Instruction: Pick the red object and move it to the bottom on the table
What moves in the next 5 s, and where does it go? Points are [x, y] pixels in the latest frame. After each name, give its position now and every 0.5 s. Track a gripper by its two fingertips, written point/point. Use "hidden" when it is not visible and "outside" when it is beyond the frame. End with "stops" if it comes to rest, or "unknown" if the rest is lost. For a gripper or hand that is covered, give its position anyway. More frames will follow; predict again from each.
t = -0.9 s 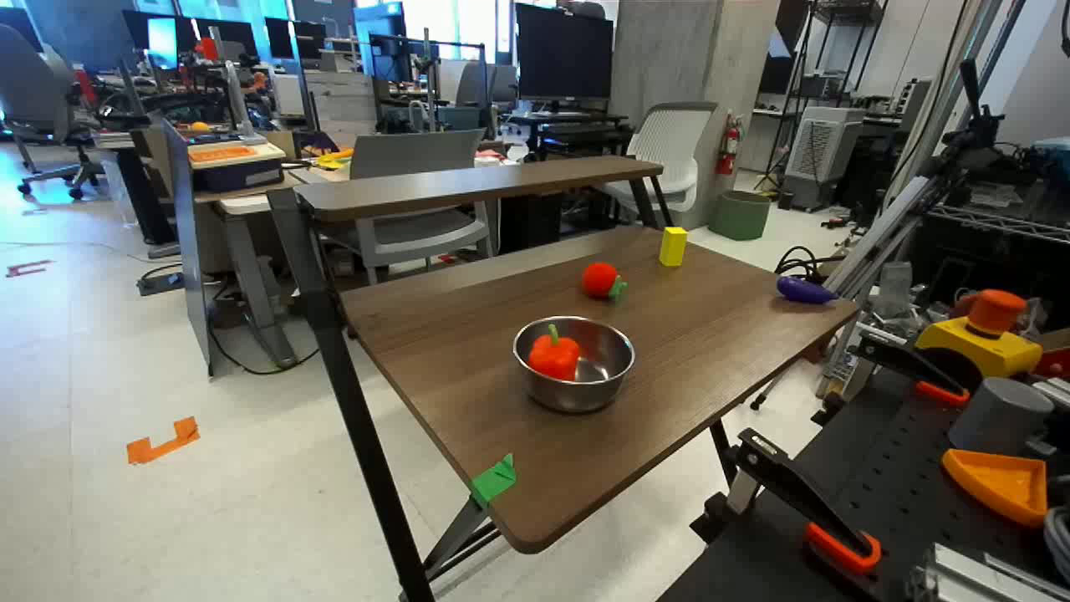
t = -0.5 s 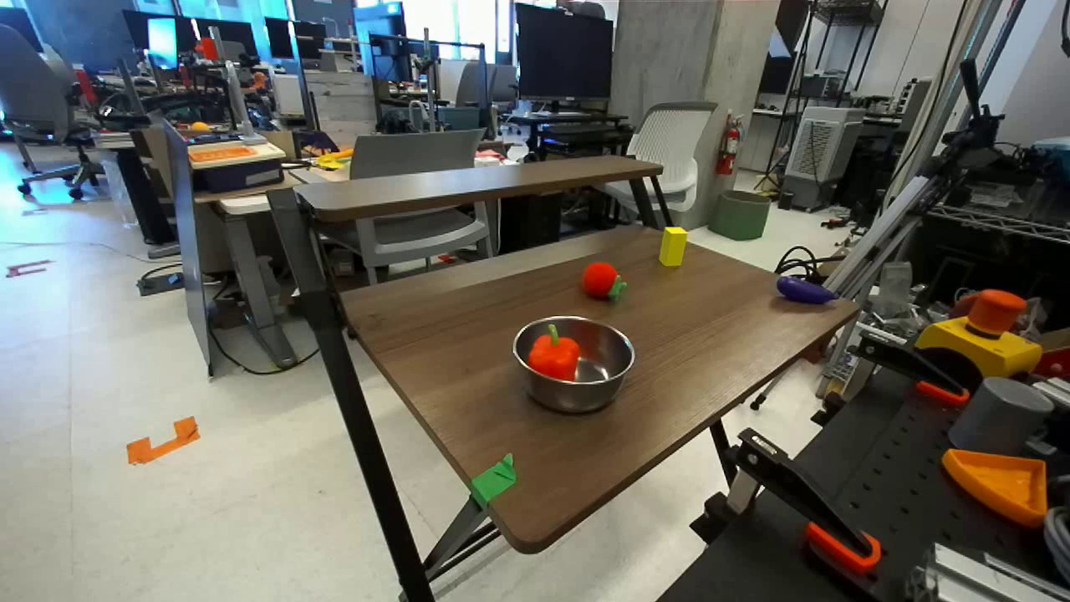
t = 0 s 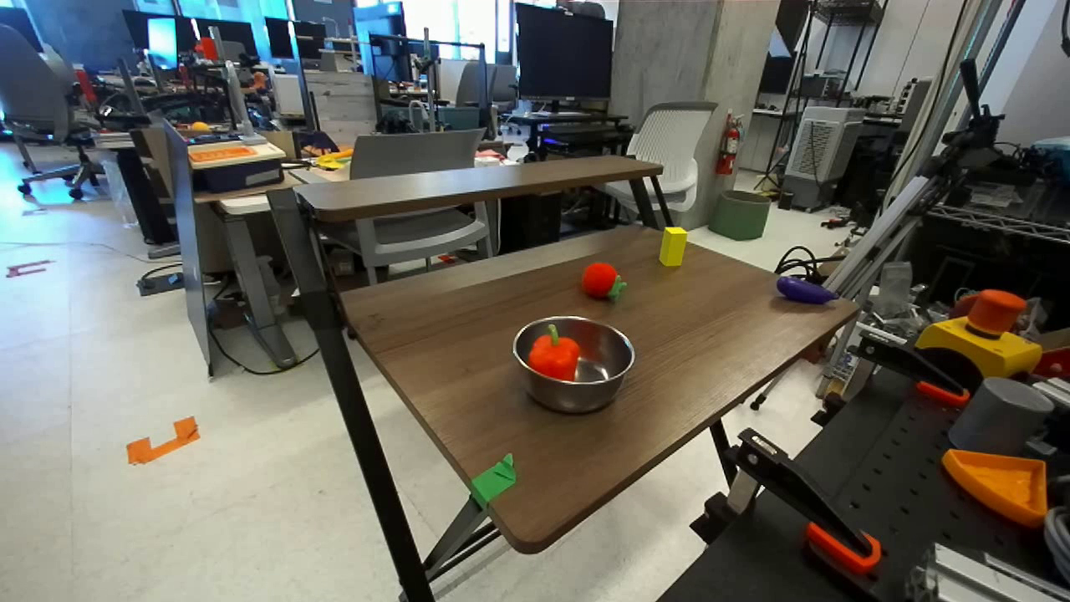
red plush toy with green leaves: [604, 281] [604, 281] [604, 281] [604, 281] [604, 281] [604, 281] [605, 280] [618, 274] [640, 275] [709, 315] [727, 320]
gripper: outside outside [725, 29]/[669, 37] [678, 132]/[627, 145] [637, 213]/[589, 225] [624, 253]/[577, 265] [618, 277]/[587, 286] [600, 274]/[592, 277] [641, 278]/[635, 281] [716, 321]/[709, 324] [737, 320]/[721, 329]

